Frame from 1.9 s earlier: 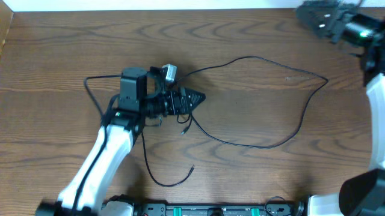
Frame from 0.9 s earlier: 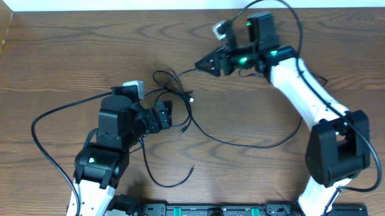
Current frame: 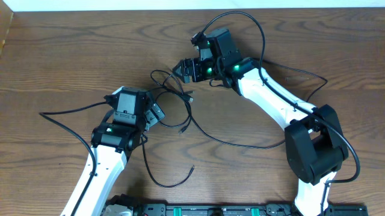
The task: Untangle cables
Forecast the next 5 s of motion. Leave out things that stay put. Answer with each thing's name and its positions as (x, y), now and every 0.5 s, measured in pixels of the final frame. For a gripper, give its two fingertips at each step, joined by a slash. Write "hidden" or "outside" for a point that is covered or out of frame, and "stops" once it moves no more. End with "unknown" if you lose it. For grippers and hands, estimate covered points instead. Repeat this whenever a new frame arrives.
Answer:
robot's left gripper: (131, 123)/(155, 106) (125, 123)/(149, 106) (113, 120)/(139, 104) (117, 111)/(145, 107) (123, 99)/(147, 99) (135, 99)/(136, 99) (135, 99)/(136, 99) (128, 94)/(144, 94) (135, 96)/(136, 96) (123, 95)/(124, 94) (122, 94)/(139, 91)
robot's right gripper: (174, 71)/(193, 68) (170, 77)/(189, 76) (162, 65)/(184, 71) (165, 65)/(188, 71) (168, 63)/(188, 69) (170, 63)/(188, 69) (170, 65)/(188, 72) (172, 66)/(186, 72) (172, 67)/(185, 72) (176, 67)/(176, 67) (179, 64)/(179, 64)

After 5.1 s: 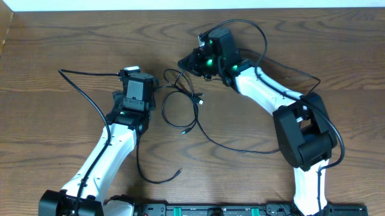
long black cable: (241, 101) (237, 96) (234, 93) (233, 92) (231, 90) (226, 84) (221, 79) (219, 76) (224, 74) (244, 78) (253, 83)
short black cable: (167, 125) (169, 124) (168, 120) (167, 118) (168, 122) (168, 119) (168, 116) (166, 112) stops
robot's left gripper: (123, 94)/(143, 91) (146, 89)/(166, 90) (148, 85)/(149, 85) (136, 77)/(137, 77) (126, 75)/(131, 73) (139, 81)/(158, 80) (149, 81)/(166, 87) (156, 93)/(174, 101) (153, 92)/(179, 104) stops
robot's right gripper: (179, 63)/(179, 63) (175, 59)/(175, 59) (174, 59)/(174, 59) (175, 60)/(175, 60) (175, 60)/(175, 60) (174, 53)/(174, 53) (195, 38)/(195, 38) (201, 24)/(201, 24) (237, 7)/(237, 7) (337, 6)/(337, 6) outside

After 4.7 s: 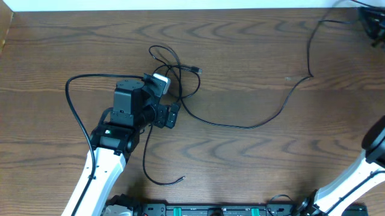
long black cable: (253, 79) (253, 86) (253, 92) stops
robot's left gripper: (153, 92)/(180, 104) (153, 92)/(180, 104) (153, 92)/(180, 104) (153, 92)/(180, 104) (153, 92)/(180, 104) (153, 92)/(180, 104) (153, 92)/(180, 104) (151, 91)/(179, 104) (123, 92)/(153, 98) (121, 96)/(152, 101) (121, 96)/(152, 101)
robot's right gripper: (364, 10)/(364, 10) outside outside (359, 27)/(346, 48) (247, 63)/(262, 72) (206, 101)/(227, 93) (190, 118)/(208, 103) (188, 118)/(207, 102) (187, 118)/(198, 107) (190, 117)/(196, 109) (190, 115)/(190, 115)

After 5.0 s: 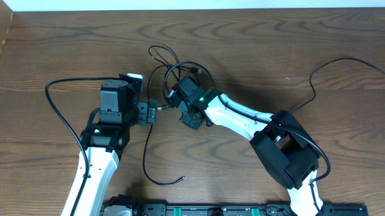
long black cable: (253, 93) (267, 82) (281, 72) (289, 70) (288, 71) (285, 73) (279, 82) (276, 88) (274, 92) (272, 110) (271, 129)
short black cable: (166, 112) (179, 106) (191, 100) (200, 95) (199, 96) (194, 97) (187, 108) (185, 114) (183, 112) (185, 108) (188, 105)
robot's left gripper: (121, 96)/(152, 101) (121, 96)/(152, 101) (121, 96)/(151, 101) (121, 96)/(151, 101) (121, 92)/(151, 97) (150, 81)/(176, 91) (182, 71)/(201, 88) (210, 77)/(224, 104) (205, 59)/(225, 85) (169, 65)/(194, 80) (161, 69)/(186, 83)
robot's right gripper: (190, 115)/(190, 115) (204, 71)/(204, 71) (244, 27)/(244, 27) (261, 29)/(261, 29) (263, 29)/(263, 29) (243, 32)/(243, 32) (236, 53)/(236, 53) (232, 59)/(232, 59) (226, 68)/(226, 68) (242, 70)/(242, 70) (252, 73)/(256, 71)

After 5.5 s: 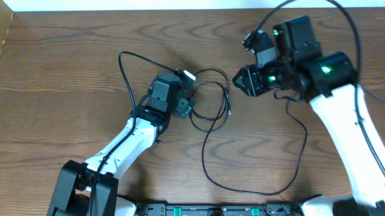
long black cable: (271, 129) (271, 129) (271, 129) (268, 111) (268, 105) (268, 103) (268, 98) (267, 96) (268, 89) (266, 89) (262, 99)
short black cable: (188, 105) (188, 105) (188, 106) (183, 92) (180, 88) (177, 91) (175, 92) (174, 92) (172, 91) (171, 90) (173, 92)
robot's left gripper: (165, 82)/(188, 98) (164, 93)/(185, 110) (168, 95)/(189, 112) (177, 98)/(197, 116) (184, 97)/(203, 115) (182, 88)/(202, 106) (179, 88)/(200, 106) (191, 97)/(192, 98) (190, 83)/(190, 84) (165, 75)/(166, 76) (168, 94)/(169, 94)
robot's right gripper: (233, 81)/(244, 77) (221, 96)/(235, 95) (218, 105)/(218, 105) (219, 56)/(219, 56) (220, 55)/(220, 55) (221, 54)/(221, 54) (230, 58)/(230, 58) (231, 57)/(231, 57) (252, 50)/(252, 50) (265, 55)/(265, 55) (286, 26)/(302, 23)

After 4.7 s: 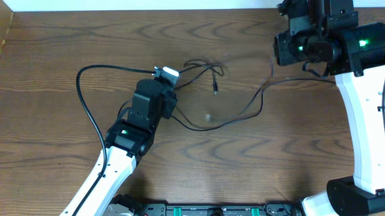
long black cable: (265, 92) (260, 103) (264, 104) (266, 103) (267, 99) (270, 90) (273, 80) (274, 78) (275, 78) (276, 77) (279, 72)
short black cable: (171, 91) (174, 94) (174, 94) (175, 93) (179, 93) (193, 101) (208, 108) (203, 110) (202, 110) (202, 109) (192, 100)
robot's left gripper: (163, 85)/(164, 85) (178, 98)/(179, 99) (200, 93)/(200, 94) (210, 94)/(211, 94) (206, 95)/(216, 98) (183, 106)/(204, 106) (176, 106)/(198, 105) (178, 107)/(200, 106) (206, 104)/(226, 113) (227, 110)/(246, 127) (243, 113)/(247, 116)
robot's right gripper: (278, 44)/(280, 44) (265, 38)/(291, 34) (217, 70)/(238, 68) (184, 82)/(203, 85) (198, 80)/(198, 80) (234, 29)/(234, 29) (273, 3)/(273, 3) (268, 1)/(268, 1) outside stops

